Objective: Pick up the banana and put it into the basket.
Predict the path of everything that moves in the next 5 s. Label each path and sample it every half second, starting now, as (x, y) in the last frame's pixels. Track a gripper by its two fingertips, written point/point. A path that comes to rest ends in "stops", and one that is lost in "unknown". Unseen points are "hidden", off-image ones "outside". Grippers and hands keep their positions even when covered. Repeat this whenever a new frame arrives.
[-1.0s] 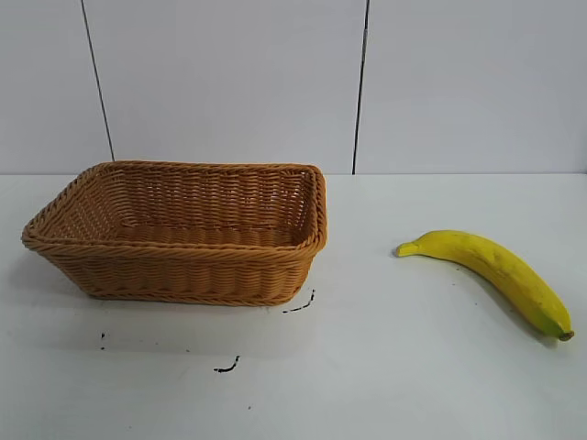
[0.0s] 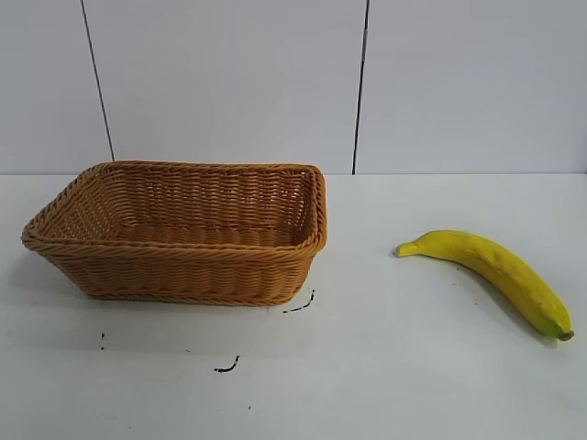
yellow banana: (499, 270) (499, 270) (499, 270) (499, 270) (499, 270) (503, 262) (509, 251) (514, 240) (452, 201) (364, 153) (277, 104)
black robot gripper: outside outside (541, 141)/(585, 121) (507, 152)/(573, 131) (484, 200)/(551, 178) (485, 222)/(544, 201) (492, 233)/(541, 212) (500, 243)/(538, 223) (439, 212)/(473, 192) (353, 166)/(383, 145) (266, 119)/(292, 97)

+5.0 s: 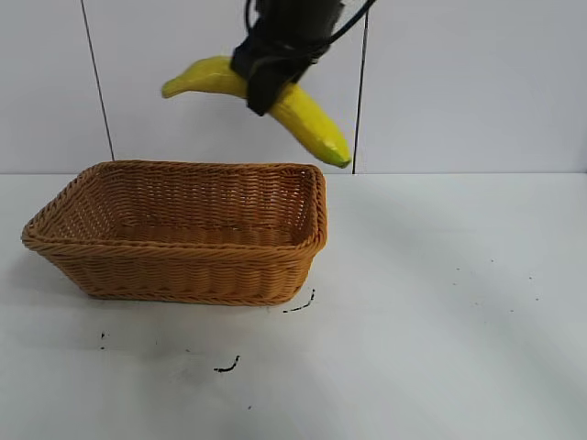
yellow banana: (270, 100) (216, 162) (191, 210) (192, 227) stops
black robot gripper: (260, 115)/(285, 93) (198, 179)/(223, 158) (171, 218)/(192, 196) (166, 192)/(211, 168) (238, 153)/(309, 133) (398, 141)/(467, 138) (457, 147)/(530, 148) (518, 135)/(585, 136) outside outside outside

